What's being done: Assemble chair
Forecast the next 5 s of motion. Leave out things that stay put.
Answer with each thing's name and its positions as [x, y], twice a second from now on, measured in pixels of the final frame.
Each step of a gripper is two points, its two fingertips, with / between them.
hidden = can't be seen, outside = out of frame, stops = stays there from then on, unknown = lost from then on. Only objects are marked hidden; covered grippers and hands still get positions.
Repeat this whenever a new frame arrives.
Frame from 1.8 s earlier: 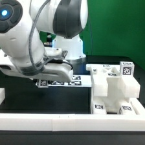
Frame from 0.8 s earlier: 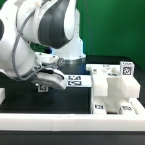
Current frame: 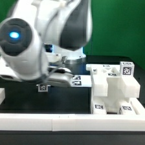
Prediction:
white cube nut with tags: [43, 87] [43, 87] [43, 87] [47, 74] [47, 63] [73, 47] [88, 41] [88, 48] [91, 55] [96, 61] [100, 65]
gripper: [29, 82]/[49, 85] [35, 84]/[55, 86] [35, 85]/[53, 87] [41, 81]/[50, 82] [41, 59]/[51, 59] [63, 48]/[73, 48] [80, 42]/[92, 42] [82, 53]/[93, 54] [91, 59]/[103, 59] [93, 63]/[104, 64] [93, 67]/[104, 67]

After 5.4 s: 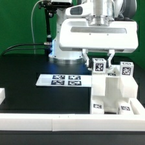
gripper: [93, 67]/[104, 67] [87, 67]/[112, 67] [86, 62]/[112, 61] [90, 67]/[111, 66] [95, 66]/[106, 67] [96, 67]/[105, 68] [99, 67]/[107, 69] [88, 67]/[112, 68] [86, 68]/[112, 68] [94, 68]/[105, 69] [100, 67]/[106, 69]

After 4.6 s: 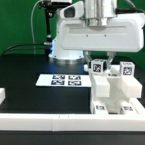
gripper: [95, 68]/[105, 69] [100, 67]/[106, 69] [94, 67]/[114, 70] [89, 68]/[115, 69] [97, 68]/[107, 69] [101, 67]/[104, 70] [98, 68]/[104, 70] [91, 69]/[114, 71] [89, 70]/[116, 70] [95, 69]/[109, 71] [100, 69]/[103, 72]

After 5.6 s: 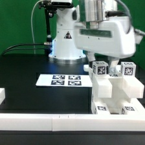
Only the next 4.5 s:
gripper: [95, 68]/[109, 73] [90, 69]/[113, 72] [94, 71]/[110, 71] [99, 70]/[105, 72] [100, 70]/[101, 73] [98, 69]/[105, 74] [90, 69]/[112, 73] [89, 71]/[113, 72] [96, 71]/[106, 72] [99, 70]/[102, 73]

